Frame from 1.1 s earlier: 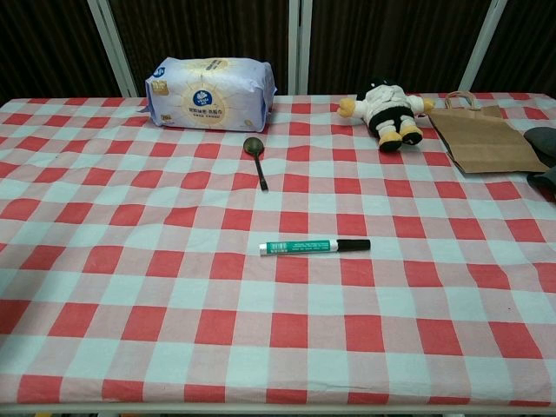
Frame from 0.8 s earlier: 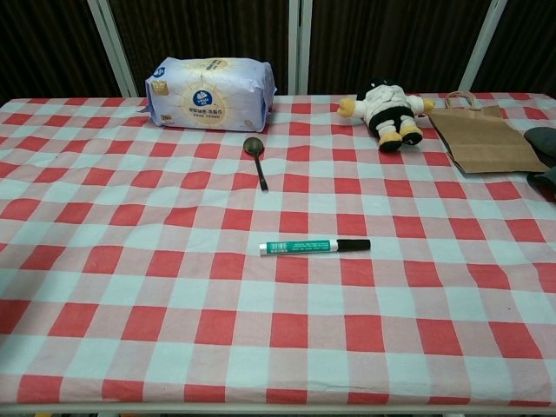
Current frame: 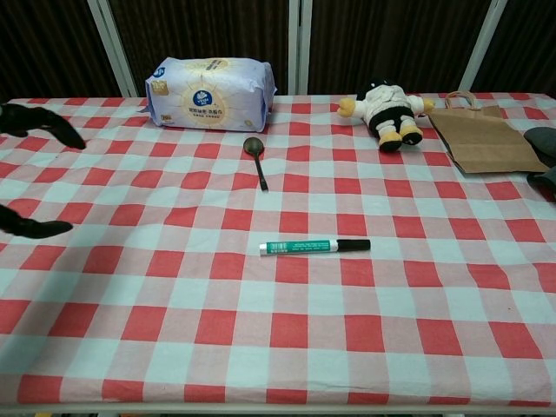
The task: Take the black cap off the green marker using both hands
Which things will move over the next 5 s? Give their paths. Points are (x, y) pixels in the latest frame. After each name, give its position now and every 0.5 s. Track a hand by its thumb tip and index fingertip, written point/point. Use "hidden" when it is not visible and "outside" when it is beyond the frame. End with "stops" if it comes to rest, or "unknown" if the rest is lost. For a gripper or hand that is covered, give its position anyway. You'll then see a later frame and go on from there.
green marker: (304, 247) (304, 247) (304, 247) (304, 247) (305, 247) (316, 239) (345, 218) (365, 196) (359, 179) (350, 175) (351, 177)
black marker cap: (354, 245) (354, 245) (354, 245) (354, 245) (354, 242) (365, 230) (396, 208) (419, 188) (415, 172) (408, 166) (408, 167)
left robot hand: (71, 227)/(83, 147) (235, 241)/(248, 175) (291, 261)/(299, 218) (285, 263)/(294, 232) (286, 265)/(292, 239) (299, 257)/(301, 235) (330, 236)/(331, 213) (348, 212)/(350, 190) (343, 196)/(345, 174) (335, 191)/(336, 169) (335, 194)/(337, 172)
right robot hand: outside outside outside outside outside outside outside (484, 202)/(469, 148) (424, 190)/(413, 149) (410, 184)/(404, 154) (405, 178)/(402, 158)

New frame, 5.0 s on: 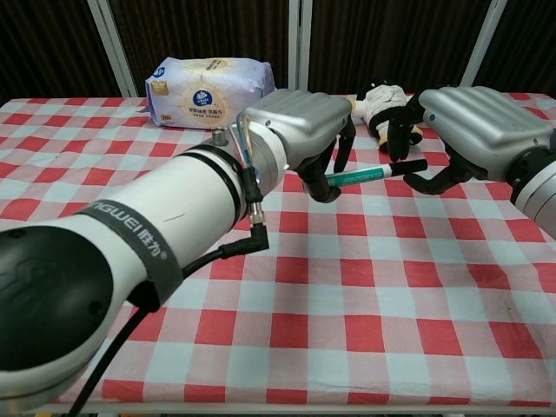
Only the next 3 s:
green marker: (351, 177) (352, 176) (322, 189) (287, 208) (259, 225) (254, 228) (254, 228)
black marker cap: (408, 167) (412, 162) (447, 173) (462, 196) (453, 222) (440, 228) (440, 228)
left robot hand: (335, 194)/(337, 172) (335, 194)/(337, 172) (304, 204)/(306, 184) (268, 220)/(275, 195) (238, 234)/(253, 201) (159, 178)/(158, 110) outside
right robot hand: (405, 178)/(402, 158) (407, 173)/(412, 156) (443, 183)/(449, 167) (467, 205)/(466, 176) (474, 232)/(461, 178) outside outside

